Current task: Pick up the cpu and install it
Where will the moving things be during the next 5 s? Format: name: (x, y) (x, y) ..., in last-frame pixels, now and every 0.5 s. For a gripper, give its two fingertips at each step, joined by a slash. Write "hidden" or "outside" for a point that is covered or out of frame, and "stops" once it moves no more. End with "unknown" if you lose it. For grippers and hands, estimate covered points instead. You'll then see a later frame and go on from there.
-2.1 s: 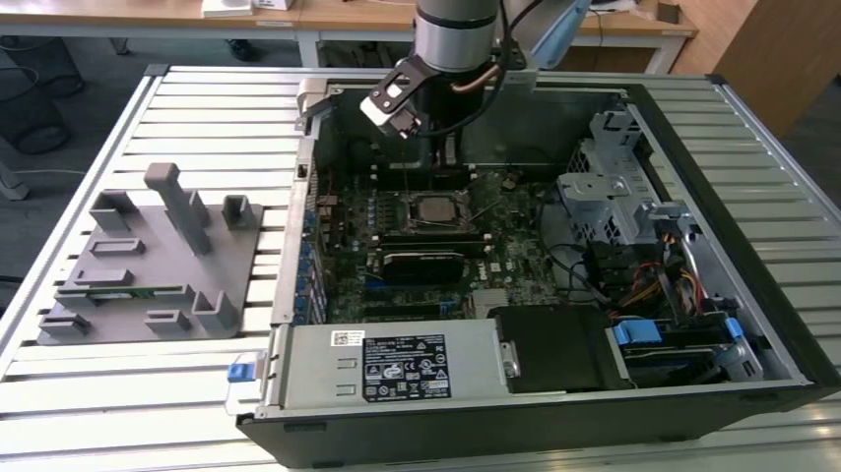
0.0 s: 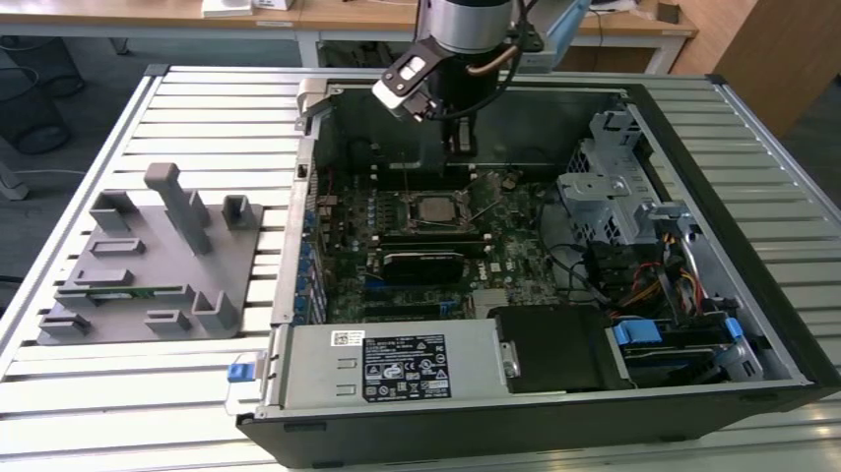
gripper: (450, 181)/(449, 181) (454, 184)/(454, 184) (455, 190)/(455, 189) (462, 189)/(462, 189) (463, 187)/(463, 186) (467, 185)/(467, 185) (477, 185)/(477, 185) (484, 184)/(484, 184) (488, 184)/(488, 184) (496, 184)/(496, 184) (502, 186)/(502, 186)

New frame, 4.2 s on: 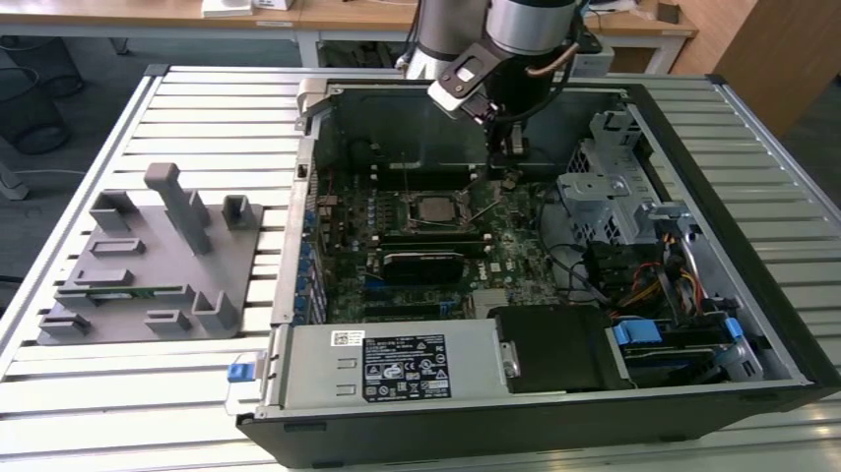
gripper: (491, 184)/(491, 183) (499, 185)/(499, 185) (503, 186)/(503, 185) (506, 186)/(506, 186) (510, 187)/(509, 186) (510, 188)/(510, 187) (509, 191)/(509, 190) (506, 192)/(506, 192) (500, 192)/(499, 192) (489, 193)/(489, 192) (482, 193)/(482, 193)

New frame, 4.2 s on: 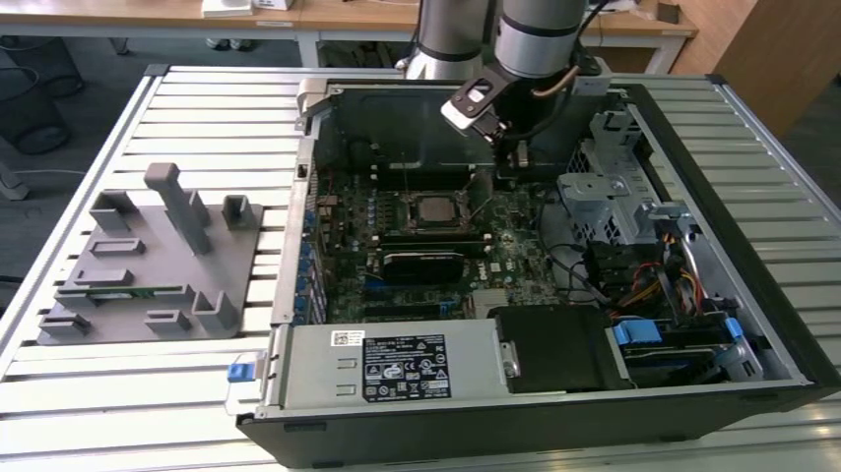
metal CPU socket load plate: (478, 194) (474, 194) (469, 193) (465, 193) (460, 193) (443, 204) (436, 208) stops
gripper: (496, 193)/(496, 192) (486, 193)/(486, 192) (480, 193)/(480, 193) (476, 193)/(476, 193) (471, 193)/(471, 193) (467, 193)/(467, 193) (461, 194)/(461, 193) (450, 195)/(450, 195) (440, 198)/(440, 198) (435, 201)/(435, 201) (430, 205)/(430, 205)

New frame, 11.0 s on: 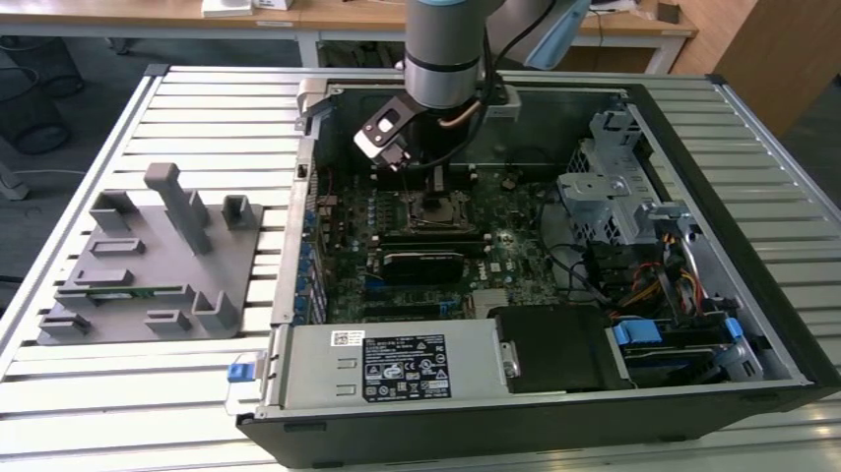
gripper: (428, 212)/(428, 211) (433, 211)/(433, 211) (438, 211)/(438, 211) (441, 211)/(441, 211) (442, 209)/(442, 208) (443, 202)/(443, 202) (443, 196)/(443, 196) (444, 194)/(444, 194) (444, 197)/(444, 197) (445, 193)/(445, 192) (445, 187)/(445, 186)

